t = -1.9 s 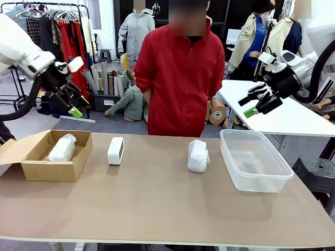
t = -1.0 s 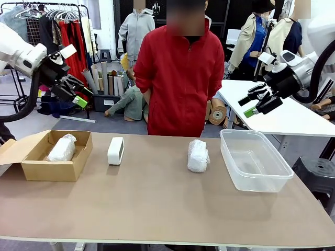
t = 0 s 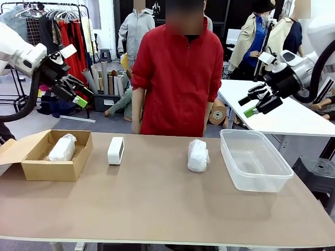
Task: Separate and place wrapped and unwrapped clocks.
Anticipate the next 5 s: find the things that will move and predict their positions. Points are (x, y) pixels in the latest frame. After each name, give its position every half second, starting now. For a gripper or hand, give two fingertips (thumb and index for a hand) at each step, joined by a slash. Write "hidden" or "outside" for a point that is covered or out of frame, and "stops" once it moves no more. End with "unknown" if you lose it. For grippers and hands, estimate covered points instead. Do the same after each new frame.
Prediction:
hand on the left: (139, 134)/(136, 139) (132, 113)/(129, 118) (131, 114)/(125, 123) (130, 117)/(123, 127) (129, 116)/(122, 127) (128, 116)/(120, 127) (128, 115)/(120, 125) (127, 114)/(120, 124) (127, 113)/(120, 122) (126, 112)/(120, 120) (126, 111)/(119, 119)
robot's right gripper: (240, 105)/(245, 115) (240, 105)/(245, 115) (240, 105)/(245, 115) (240, 105)/(245, 115) (240, 105)/(245, 115) (240, 105)/(245, 115) (240, 105)/(245, 115) (226, 103)/(227, 111) (197, 105)/(192, 109) (178, 107)/(167, 109) (159, 112)/(147, 116)

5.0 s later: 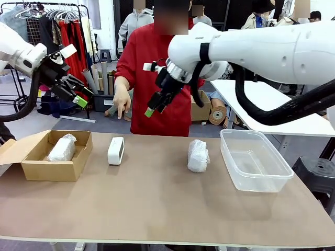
robot's right gripper: (159, 112)/(147, 116) (149, 118)/(138, 122) (150, 117)/(138, 121) (137, 121)/(120, 124) (137, 128)/(116, 131) (140, 131)/(119, 134) (138, 135)/(117, 137) (133, 141)/(113, 144) (128, 144)/(108, 146) (126, 146)/(106, 148) (127, 152)/(108, 154)

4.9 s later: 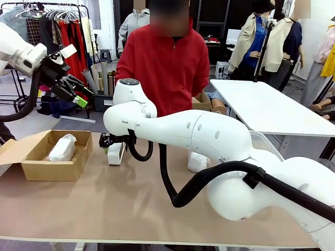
white unwrapped digital clock: (116, 151) (116, 151) (117, 151) (119, 150) (123, 145) (140, 137) (157, 130) (176, 126) (196, 126) (204, 126) (204, 127)
robot's right gripper: (127, 151)/(107, 153) (128, 152)/(108, 154) (126, 153)/(110, 155) (123, 153)/(112, 154) (124, 146)/(113, 148) (130, 135)/(118, 137) (158, 130)/(145, 134) (191, 123)/(180, 129) (206, 126)/(196, 133) (214, 126)/(203, 133) (214, 127)/(203, 134)

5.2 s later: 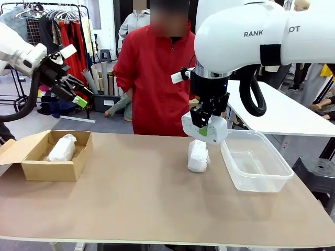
white unwrapped digital clock: (204, 128) (207, 125) (209, 122) (229, 109) (251, 108) (257, 122) (256, 127) (257, 129) (262, 139) (257, 143) (252, 151)
robot's right gripper: (214, 127)/(203, 134) (214, 127)/(204, 134) (215, 124)/(205, 131) (238, 106)/(227, 111) (260, 106)/(249, 108) (264, 128)/(253, 128) (262, 130)/(250, 129) (263, 132)/(251, 131) (269, 142)/(257, 141) (264, 146)/(253, 145) (256, 154)/(246, 152)

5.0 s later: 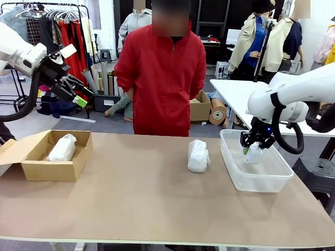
white unwrapped digital clock: (252, 151) (249, 156) (246, 160) stops
robot's right gripper: (256, 154)/(246, 152) (252, 161)/(242, 160) (254, 162)/(242, 160) (262, 159)/(242, 157) (267, 151)/(247, 151) (267, 152)/(247, 152) (266, 151)/(246, 151) (258, 126)/(242, 129) (246, 101)/(241, 106) (245, 80)/(251, 86) (248, 79)/(256, 86)

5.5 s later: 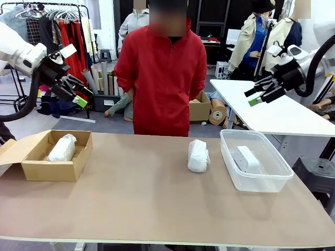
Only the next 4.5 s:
hand on the left: outside outside outside (144, 135)/(141, 141) (160, 131)/(160, 138) (175, 126)/(179, 135) (187, 122)/(193, 132) (183, 120)/(188, 130) (180, 118)/(185, 128) (182, 117)/(186, 127)
robot's left gripper: (85, 104)/(91, 95) (85, 104)/(91, 95) (85, 104)/(91, 95) (85, 104)/(91, 95) (85, 104)/(91, 95) (85, 104)/(91, 95) (85, 104)/(91, 95) (85, 104)/(91, 95) (97, 105)/(100, 98) (132, 109)/(125, 102)
robot's right gripper: (246, 95)/(249, 103) (243, 101)/(246, 109) stops

